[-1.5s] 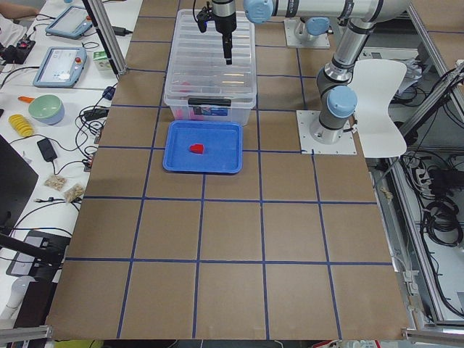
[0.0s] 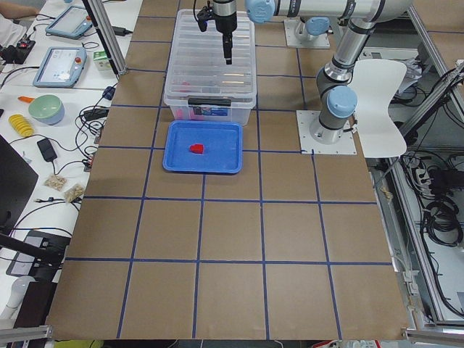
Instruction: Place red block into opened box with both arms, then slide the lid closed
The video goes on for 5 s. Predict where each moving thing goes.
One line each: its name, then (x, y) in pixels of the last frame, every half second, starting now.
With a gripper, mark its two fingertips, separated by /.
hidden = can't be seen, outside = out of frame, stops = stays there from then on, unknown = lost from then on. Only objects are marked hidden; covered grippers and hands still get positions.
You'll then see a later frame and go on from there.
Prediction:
red block: (196, 149) (196, 149) (196, 149) (196, 149) (196, 149) (196, 149) (196, 149) (195, 148) (193, 148) (192, 142) (191, 113)
clear ribbed plastic lid: (212, 54) (212, 54) (212, 53) (213, 49) (214, 40) (215, 30) (215, 24) (215, 23) stops
left gripper: (229, 65)/(228, 62) (220, 83)/(219, 80) (210, 102)/(210, 98) (201, 132)/(201, 128) (196, 144)/(196, 138) (191, 154)/(191, 148) (191, 158)/(193, 151) (191, 156)/(192, 149) (190, 154)/(191, 148) (190, 147)/(191, 141) (189, 117)/(190, 112)

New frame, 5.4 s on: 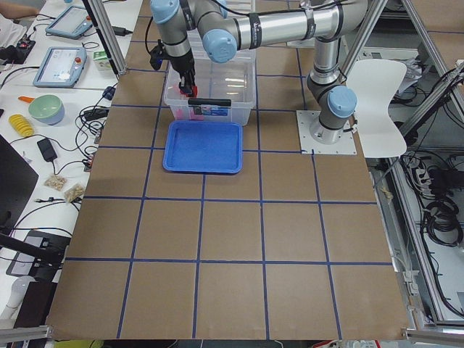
red block: (190, 91) (196, 90) (201, 89) (207, 88) hidden hidden hidden hidden hidden hidden hidden
left gripper: (188, 94)/(189, 89) (194, 94)/(195, 88) (200, 93)/(201, 88) (206, 92)/(207, 87) (207, 96)/(208, 91) (208, 100)/(209, 96) (209, 102)/(209, 98) (204, 94)/(205, 89) (199, 86)/(200, 81) (201, 76)/(201, 72) (210, 66)/(210, 61)

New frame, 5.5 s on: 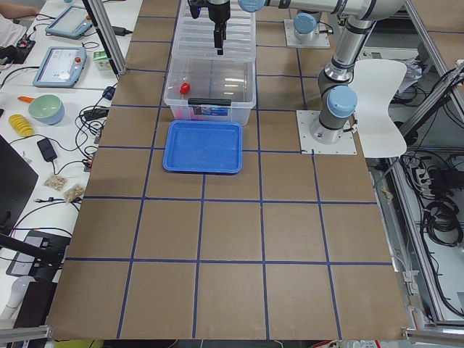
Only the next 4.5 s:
clear ribbed plastic lid: (215, 20) (215, 20) (215, 20) (215, 22) (215, 28) (214, 40) (212, 52) stops
left gripper: (220, 55)/(220, 51) (222, 58)/(222, 54) (223, 61)/(223, 57) stops

